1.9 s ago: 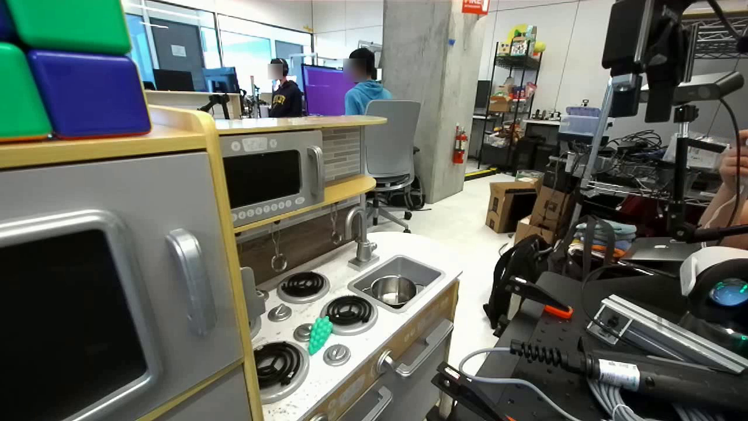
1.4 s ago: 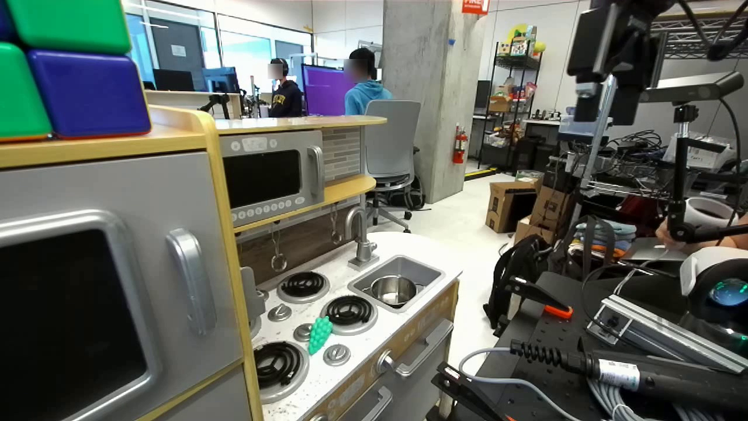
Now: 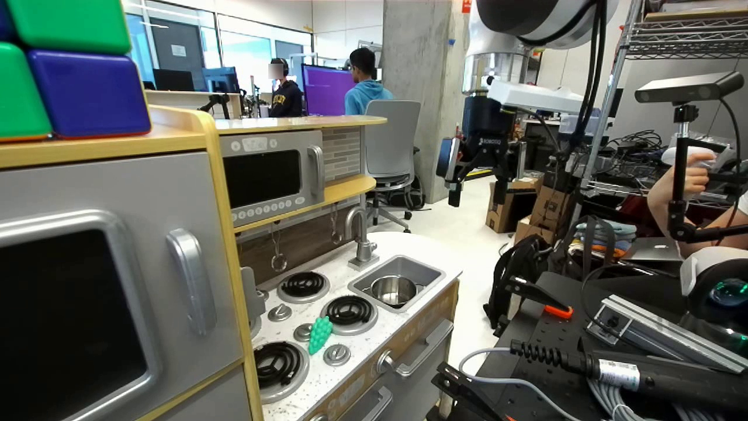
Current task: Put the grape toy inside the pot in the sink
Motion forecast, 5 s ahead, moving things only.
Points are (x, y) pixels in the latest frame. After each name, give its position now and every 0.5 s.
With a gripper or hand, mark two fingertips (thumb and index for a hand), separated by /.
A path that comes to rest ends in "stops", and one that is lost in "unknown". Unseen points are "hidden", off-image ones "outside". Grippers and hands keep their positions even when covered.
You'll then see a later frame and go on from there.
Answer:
human hand: (685, 153)/(713, 157) (683, 156)/(711, 158) (681, 157)/(707, 160) (667, 158)/(688, 160) (650, 175)/(657, 183) (632, 197)/(624, 211) (613, 200)/(611, 219) (617, 180)/(635, 187) (621, 171)/(647, 169) (616, 176)/(641, 174) (630, 178)/(637, 177)
gripper: (497, 204)/(455, 206) (496, 201)/(472, 208) (495, 204)/(492, 214) (495, 202)/(507, 215) (493, 201)/(504, 214) (440, 195)/(450, 217) (387, 201)/(396, 229) (377, 215)/(387, 241) (374, 225)/(399, 249) (364, 229)/(396, 249) (360, 227)/(392, 247)

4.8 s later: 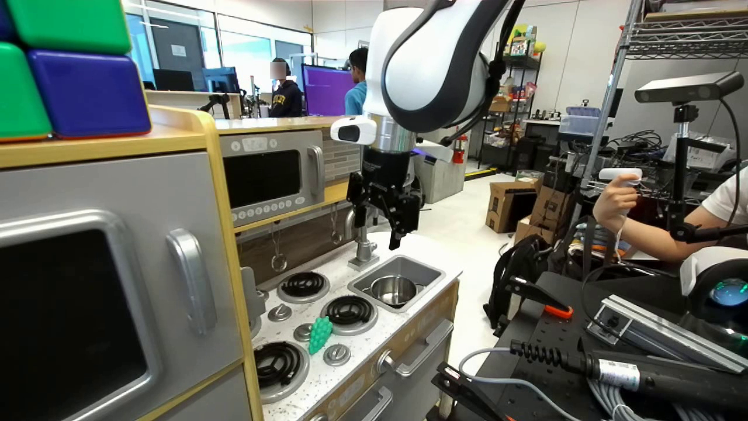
green toy grapes: (319, 334) (319, 334) (319, 334) (319, 334) (319, 334) (319, 334) (309, 319) (330, 273) (375, 277) (391, 274) (396, 268)
human hand: (612, 179)/(637, 178) (657, 177)/(637, 176) (652, 207)/(629, 212) (643, 240)/(620, 251) (636, 269)/(613, 285) (643, 279)/(621, 291) (642, 237)/(621, 250) (658, 218)/(643, 229) (669, 238)/(655, 245) (660, 240)/(645, 248) (654, 249)/(637, 256)
gripper: (361, 227)/(393, 247) (361, 227)/(393, 247) (351, 244)/(387, 262) (328, 274)/(363, 289) (311, 298)/(343, 315) (300, 317)/(333, 336) (302, 324)/(317, 333) (321, 279)/(330, 287) (370, 279)/(378, 287) (384, 279)/(390, 287) (388, 268)/(392, 276)

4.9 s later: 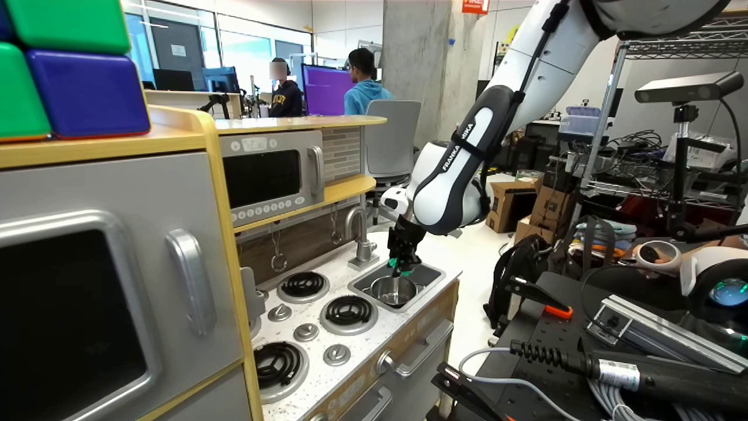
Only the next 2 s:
green toy grapes: (397, 267) (392, 271) (390, 279) (393, 291) (395, 298)
human hand: (656, 246)/(638, 253) (649, 258)/(632, 265) (655, 245)/(638, 252) (679, 193)/(661, 201) (693, 161)/(674, 171)
gripper: (391, 268)/(396, 276) (379, 271)/(381, 280) (383, 277)/(385, 285) (382, 286)/(386, 301) (360, 280)/(375, 303)

